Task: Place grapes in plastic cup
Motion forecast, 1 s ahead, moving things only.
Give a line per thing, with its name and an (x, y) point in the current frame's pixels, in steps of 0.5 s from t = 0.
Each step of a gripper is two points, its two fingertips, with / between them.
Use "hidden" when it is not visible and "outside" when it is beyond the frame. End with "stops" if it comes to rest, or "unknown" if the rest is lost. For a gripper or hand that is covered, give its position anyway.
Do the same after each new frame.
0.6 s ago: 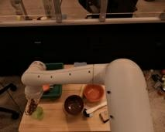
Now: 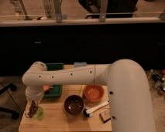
robot's right gripper: (34, 104)/(33, 104) (34, 106)/(33, 106) (35, 109)/(31, 108)

